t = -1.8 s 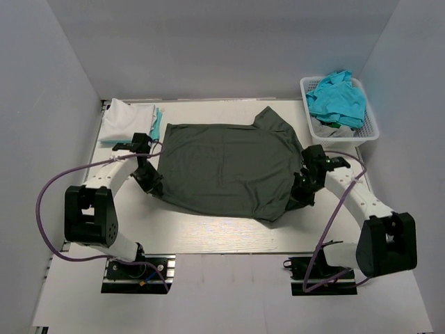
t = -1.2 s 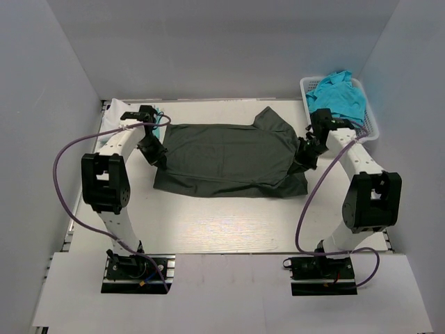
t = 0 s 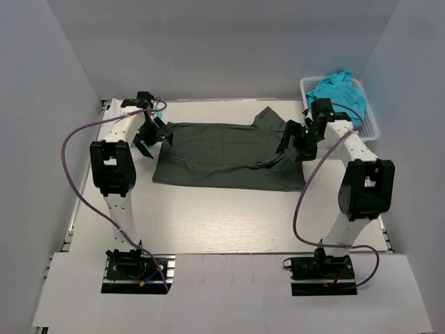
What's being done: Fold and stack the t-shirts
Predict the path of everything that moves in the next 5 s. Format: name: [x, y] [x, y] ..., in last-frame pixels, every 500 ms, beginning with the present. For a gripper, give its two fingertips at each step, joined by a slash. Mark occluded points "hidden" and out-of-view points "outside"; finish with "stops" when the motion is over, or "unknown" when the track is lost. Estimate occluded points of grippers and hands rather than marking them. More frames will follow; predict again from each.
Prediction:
dark grey t-shirt: [232, 154] [230, 163] [233, 175] [238, 186] stops
robot's left gripper: [154, 158]/[171, 145] [171, 173]/[188, 161] [162, 202]/[181, 190] [153, 173]/[172, 162] [145, 176]/[165, 165] [142, 177]/[162, 166] [142, 173]/[163, 162] [155, 151]/[174, 142] [168, 152]/[177, 147] [174, 153]/[174, 153] [175, 153]/[175, 153]
robot's right gripper: [277, 152]/[295, 160] [273, 172]/[289, 180] [281, 196]/[298, 206] [281, 193]/[299, 200] [265, 198]/[281, 205] [255, 179]/[271, 186] [255, 158]/[271, 164] [264, 132]/[284, 135] [267, 130]/[286, 132] stops

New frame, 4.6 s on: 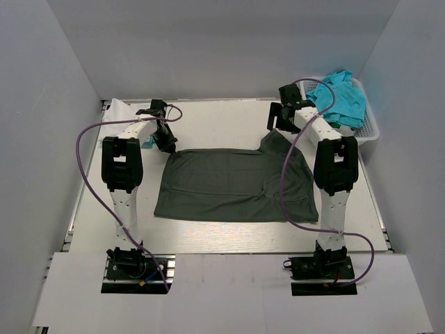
dark grey t-shirt: [238, 184] [238, 184] [238, 184] [238, 179] [236, 172] [235, 177] [234, 181] [234, 181] [234, 181] [234, 180] [236, 176]
robot's left gripper: [174, 153]/[174, 153] [175, 153]/[175, 153] [175, 153]/[175, 153] [174, 146]/[174, 146] [174, 140]/[174, 140] [170, 145]/[170, 145] [171, 163]/[171, 163] [148, 174]/[169, 170] [171, 147]/[190, 140] [172, 177]/[192, 170] [208, 212]/[230, 212]
robot's right gripper: [272, 130]/[292, 132] [269, 129]/[288, 132] [273, 131]/[280, 131] [280, 127]/[280, 127] [283, 122]/[283, 122] [290, 145]/[290, 145] [294, 165]/[294, 165] [287, 195]/[307, 203] [278, 165]/[297, 173] [273, 169]/[292, 176] [243, 125]/[259, 127]

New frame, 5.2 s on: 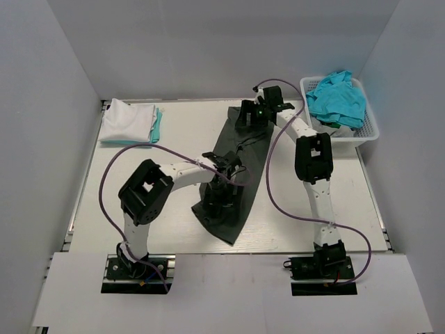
dark grey t-shirt: [236, 174] [238, 177] [237, 180] [237, 180] [237, 170] [233, 166] [233, 166] [233, 166] [233, 166] [232, 164] [232, 161]
robot's left gripper: [216, 217]/[238, 218] [240, 220]/[261, 225] [222, 219]/[245, 225] [169, 211]/[193, 203] [177, 211]/[200, 203] [198, 213]/[222, 212] [198, 223]/[221, 222] [204, 223]/[222, 221] [212, 227]/[223, 226] [218, 228]/[218, 228] [219, 210]/[219, 210]
robot's right gripper: [235, 125]/[250, 126] [221, 129]/[235, 130] [228, 119]/[245, 119] [223, 166]/[242, 164] [220, 150]/[238, 149] [229, 147]/[248, 145] [259, 196]/[278, 195] [258, 212]/[276, 213] [258, 216]/[272, 217] [263, 222]/[263, 222] [258, 203]/[258, 203]

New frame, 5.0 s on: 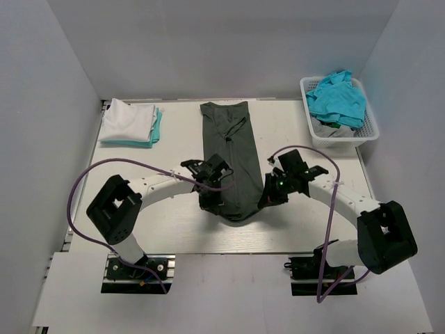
dark grey t-shirt: [232, 161] [231, 148] [230, 144] [230, 144] [230, 143] [230, 143] [230, 143] [230, 143] [230, 143] [230, 144] [233, 155]
robot's left gripper: [218, 213]/[218, 213] [214, 186]/[214, 186] [214, 156]/[214, 156] [208, 153]/[208, 153] [210, 153]/[210, 153] [200, 125]/[218, 117] [190, 149]/[209, 143] [192, 168]/[212, 163] [199, 182]/[212, 180] [207, 180]/[207, 180] [204, 192]/[204, 192]
robot's right gripper: [259, 206]/[259, 206] [249, 169]/[249, 169] [249, 150]/[249, 150] [250, 146]/[250, 146] [249, 144]/[249, 144] [242, 117]/[254, 128] [246, 133]/[261, 135] [252, 166]/[268, 168] [252, 173]/[264, 176] [255, 175]/[258, 176] [260, 188]/[260, 188]

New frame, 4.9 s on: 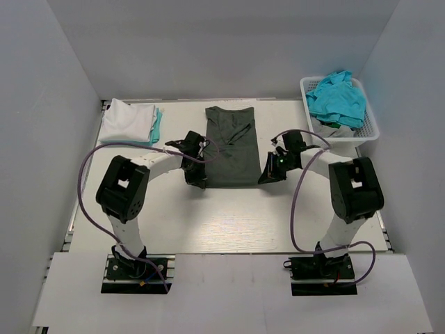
dark grey t-shirt: [232, 148] [236, 174] [236, 179] [236, 177] [236, 168] [236, 166] stops
robot's left gripper: [205, 187]/[205, 187] [207, 195]/[207, 195] [211, 174]/[211, 174] [212, 161]/[212, 161] [210, 148]/[210, 148] [198, 134]/[217, 127] [216, 140]/[233, 134] [216, 146]/[233, 139] [204, 143]/[223, 137] [206, 162]/[226, 158] [206, 168]/[225, 164]
robot's right gripper: [259, 182]/[259, 182] [266, 208]/[266, 208] [266, 187]/[266, 187] [266, 169]/[266, 169] [261, 147]/[261, 147] [253, 123]/[267, 130] [246, 136]/[257, 143] [247, 140]/[257, 149] [252, 134]/[264, 139] [260, 152]/[274, 156] [268, 157]/[283, 159]

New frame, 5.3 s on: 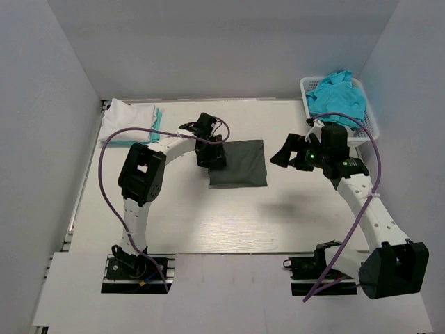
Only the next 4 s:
dark grey t-shirt: [237, 164] [236, 163] [203, 148] [172, 133] [159, 119] [150, 111] [143, 115] [138, 120] [138, 120]
robot's left gripper: [212, 168]/[226, 164] [219, 161]/[219, 161] [188, 137]/[189, 137] [159, 115]/[160, 116] [145, 101]/[145, 101] [131, 97]/[132, 97] [117, 103]/[117, 103] [98, 107]/[120, 108] [113, 123]/[136, 114]
robot's right gripper: [272, 159]/[288, 162] [280, 161]/[299, 165] [283, 160]/[303, 164] [281, 154]/[301, 158] [280, 152]/[300, 155] [280, 148]/[300, 153] [277, 146]/[297, 151] [275, 144]/[294, 149] [277, 152]/[297, 156]

